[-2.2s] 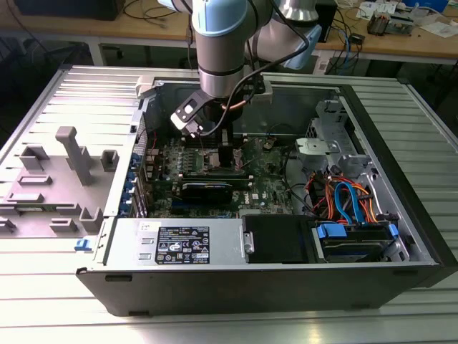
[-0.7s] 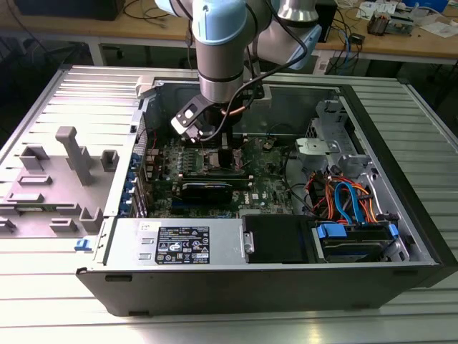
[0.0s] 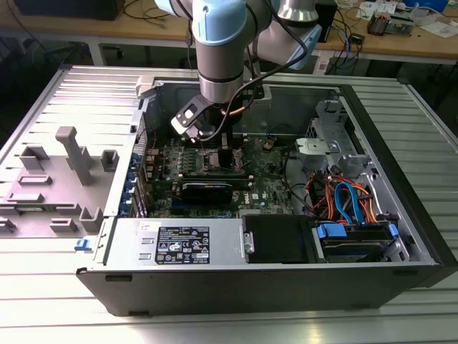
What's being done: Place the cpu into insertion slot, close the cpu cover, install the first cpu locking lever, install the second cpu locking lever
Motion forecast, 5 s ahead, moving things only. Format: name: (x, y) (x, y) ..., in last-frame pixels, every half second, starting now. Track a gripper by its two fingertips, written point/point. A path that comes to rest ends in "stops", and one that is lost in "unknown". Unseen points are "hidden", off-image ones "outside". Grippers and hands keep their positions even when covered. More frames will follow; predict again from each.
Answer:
gripper: (225, 166)/(224, 149) (225, 167)/(224, 149) (225, 168)/(224, 151) (225, 168)/(224, 151) (225, 166)/(224, 149) (225, 160)/(224, 152) (224, 156)/(224, 156) stops

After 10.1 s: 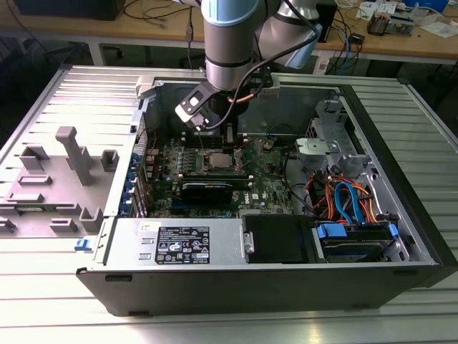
gripper: (228, 152)/(228, 152) (229, 152)/(229, 152) (230, 152)/(230, 152) (236, 152)/(236, 152) (237, 149)/(237, 149) (238, 146)/(238, 146) (240, 146)/(240, 146) (241, 142)/(241, 142) (248, 143)/(248, 142) (252, 142)/(252, 142) (256, 142)/(256, 142)

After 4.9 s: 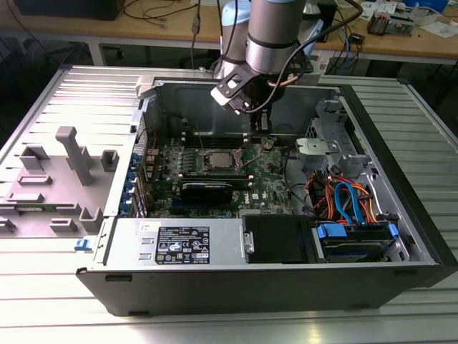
gripper: (255, 142)/(255, 142) (259, 142)/(259, 141) (266, 142)/(266, 142) (271, 143)/(271, 143) (270, 146)/(270, 145) (270, 147)/(270, 147) (270, 148)/(270, 148) (269, 148)/(269, 148) stops

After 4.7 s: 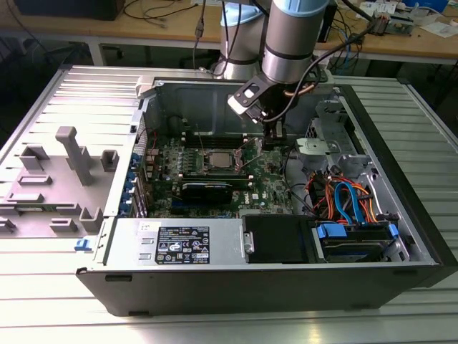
gripper: (267, 148)/(267, 147) (264, 146)/(264, 146) (261, 145)/(261, 145) (259, 145)/(259, 145) (257, 145)/(257, 145) (256, 145)/(256, 145) stops

